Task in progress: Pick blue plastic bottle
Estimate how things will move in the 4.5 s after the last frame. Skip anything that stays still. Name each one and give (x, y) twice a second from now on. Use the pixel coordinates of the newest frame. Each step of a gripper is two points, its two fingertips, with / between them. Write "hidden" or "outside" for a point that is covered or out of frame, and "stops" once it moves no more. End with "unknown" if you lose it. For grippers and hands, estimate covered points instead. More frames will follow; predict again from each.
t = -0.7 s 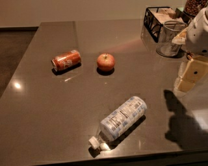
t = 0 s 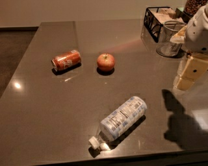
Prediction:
clear plastic bottle with blue label: (120, 121) (120, 121) (120, 121) (120, 121) (120, 121) (119, 121) (118, 117) (118, 110) (117, 103) (115, 96)
robot gripper: (171, 40)/(176, 93) (154, 52)/(169, 107) (138, 64)/(162, 121) (127, 77)/(156, 130) (116, 89)/(150, 139) (118, 101)/(138, 132) (120, 101)/(135, 124) (121, 93)/(135, 117) (120, 86)/(135, 110) (118, 80)/(133, 104)

